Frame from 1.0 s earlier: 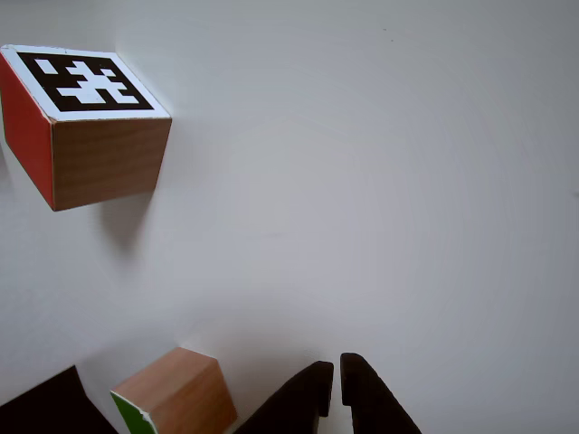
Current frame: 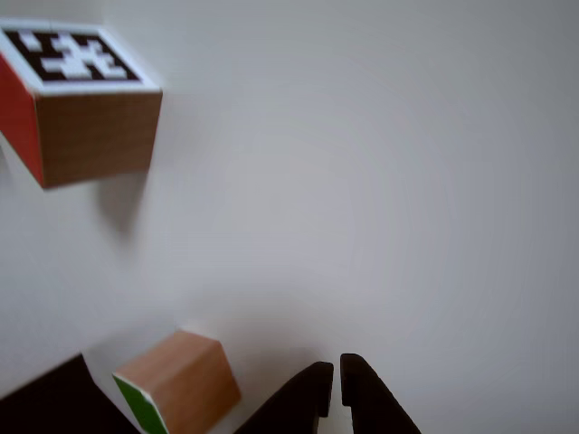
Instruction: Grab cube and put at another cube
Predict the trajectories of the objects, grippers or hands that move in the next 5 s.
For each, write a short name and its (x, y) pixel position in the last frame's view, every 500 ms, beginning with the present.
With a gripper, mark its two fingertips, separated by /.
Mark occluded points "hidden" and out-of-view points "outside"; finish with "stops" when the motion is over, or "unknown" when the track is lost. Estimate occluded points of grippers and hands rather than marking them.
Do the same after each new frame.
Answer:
wooden cube with green top: (177, 389) (188, 344) (200, 298) (206, 281) (208, 285) (206, 311) (212, 366) (233, 405) (252, 405) stops
gripper: (329, 363)/(345, 354) (257, 357)/(345, 351) (184, 350)/(346, 349) (123, 358)/(346, 348) (85, 365)/(346, 348) (78, 366)/(346, 348) (92, 363)/(346, 348) (132, 356)/(348, 348) (159, 352)/(349, 348) stops

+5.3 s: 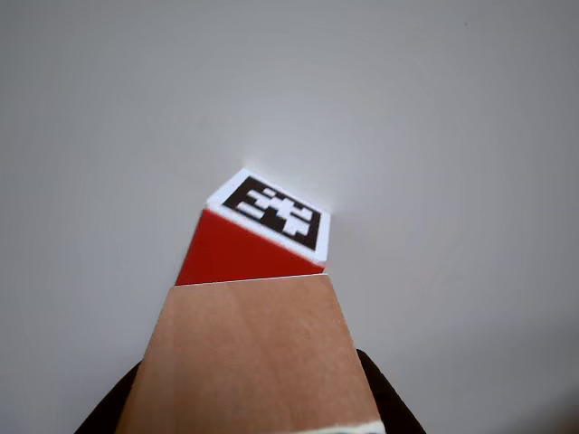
wooden cube with green top: (252, 405) (252, 405) (245, 403) (234, 400) (218, 345) (168, 117) (56, 0) (0, 34) (0, 89) (0, 121) (0, 152)
gripper: (159, 352)/(349, 348) (159, 352)/(349, 348) (136, 356)/(348, 348) (97, 363)/(347, 347) (58, 372)/(347, 347) (55, 374)/(347, 347) (217, 365)/(345, 351) (324, 361)/(345, 353) (331, 361)/(346, 352) stops

